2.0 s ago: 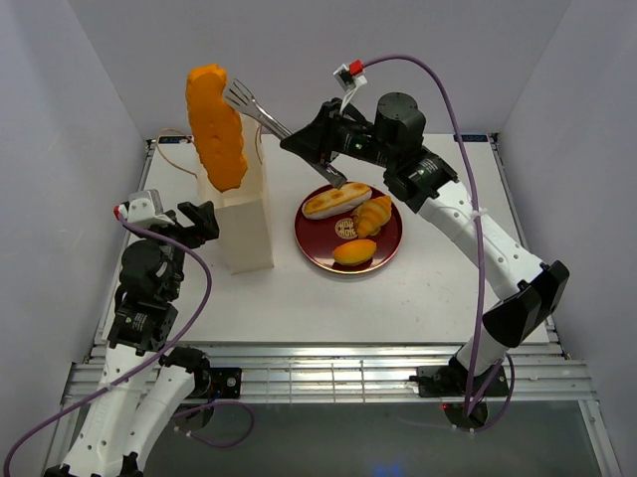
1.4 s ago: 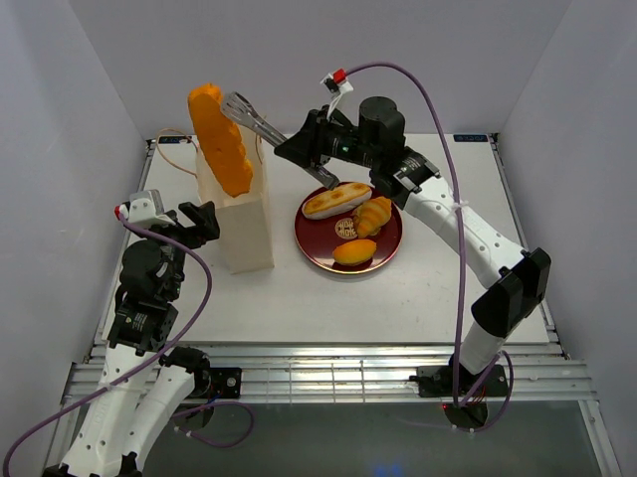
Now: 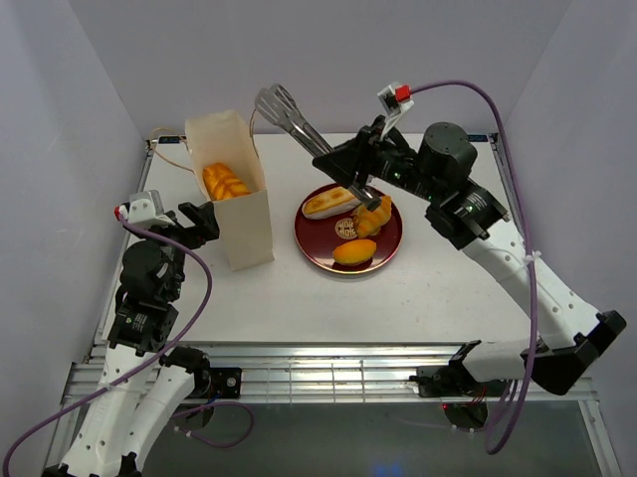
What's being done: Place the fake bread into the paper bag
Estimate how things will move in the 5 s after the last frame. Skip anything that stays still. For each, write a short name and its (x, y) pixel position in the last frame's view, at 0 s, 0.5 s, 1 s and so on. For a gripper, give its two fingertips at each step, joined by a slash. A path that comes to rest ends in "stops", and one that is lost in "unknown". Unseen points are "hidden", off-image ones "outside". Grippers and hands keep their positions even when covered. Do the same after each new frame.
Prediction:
metal tongs: (316, 145) (368, 214) (395, 240) (405, 242) (405, 245) stops
robot's right gripper: (314, 159)/(323, 153) (366, 213)/(376, 211) (393, 240)/(404, 242) (395, 242)/(407, 246) (396, 244)/(409, 250) (392, 246)/(406, 252) stops

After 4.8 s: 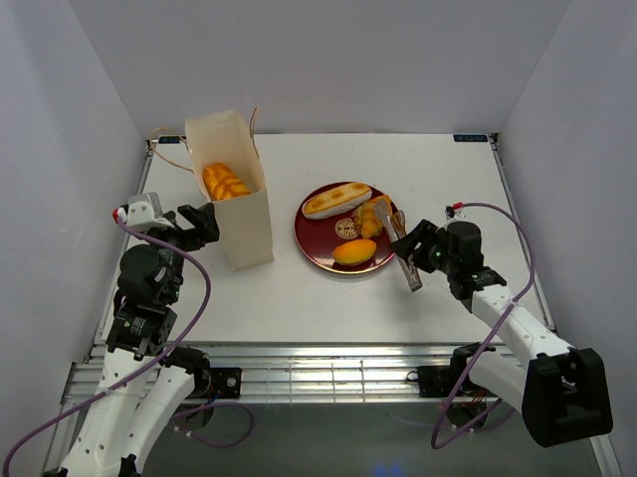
croissant: (372, 215) (372, 215) (372, 215) (371, 213) (370, 176) (331, 125) (254, 119) (219, 121) (226, 191) stops
metal tongs: (400, 245) (400, 247) (397, 245) (396, 244) (399, 218) (376, 177) (312, 162) (276, 153) (269, 146) (285, 159) (328, 208)
robot's right gripper: (391, 245)/(404, 252) (391, 246)/(405, 254) (388, 245)/(401, 252) (389, 245)/(397, 250) (394, 218)/(401, 221) (379, 186)/(386, 185) (308, 172)/(314, 168) (273, 163)/(282, 158) (267, 159)/(279, 151) (281, 172)/(291, 162) (329, 225)/(340, 214)

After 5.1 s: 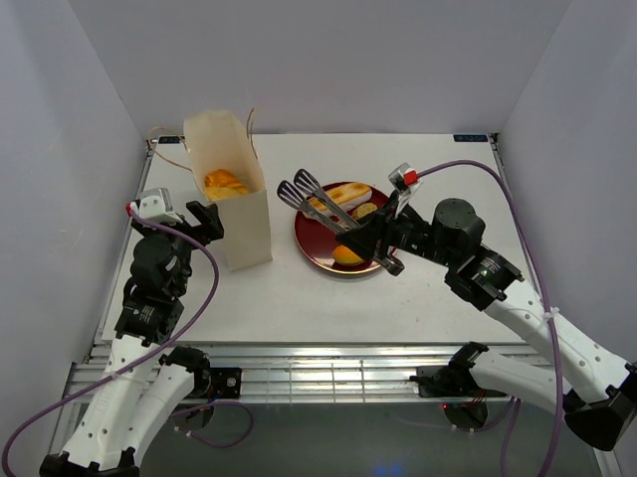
brown-crusted bread slice: (367, 220) (367, 220) (367, 220) (367, 220) (367, 220) (364, 219) (363, 208) (356, 185) (323, 167) (267, 155) (233, 140)
metal tongs: (339, 221) (362, 239) (394, 237) (407, 251) (400, 251) (400, 251) (402, 243) (403, 226) (387, 211) (346, 194) (311, 168)
robot's right gripper: (336, 235)/(346, 224) (353, 253)/(366, 245) (388, 240)/(402, 240) (397, 254)/(410, 257) (392, 253)/(403, 256) (393, 254)/(399, 256) (395, 242)/(400, 243) (398, 231)/(402, 232) (387, 216)/(390, 214) (342, 207)/(345, 203) (306, 166)/(308, 163)

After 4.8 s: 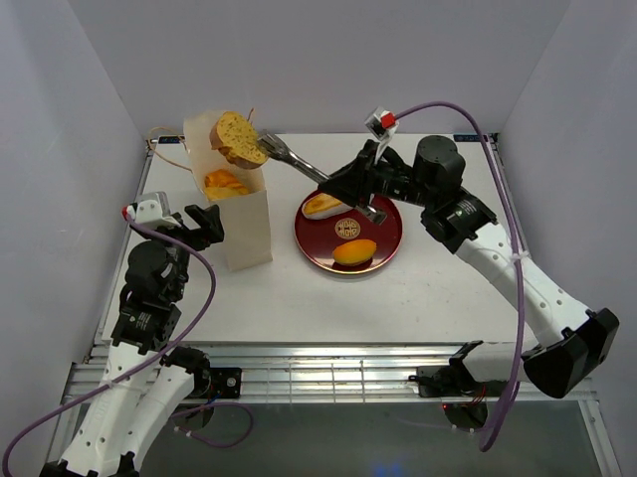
brown-crusted bread slice: (239, 140) (227, 141) (229, 175) (234, 193) stops
metal tongs: (320, 177) (301, 159) (289, 148) (297, 137) (340, 170) (394, 209) (428, 236) (428, 242) (426, 247) (421, 250) (418, 251)
robot's right gripper: (319, 184)/(322, 180) (293, 160)/(296, 158) (286, 159)/(295, 153) (294, 152)/(302, 144) (333, 184)/(345, 173) (390, 217)/(408, 214) (421, 237)/(439, 240) (418, 242)/(437, 246) (414, 249)/(434, 253) (408, 252)/(432, 257) (405, 249)/(431, 254)

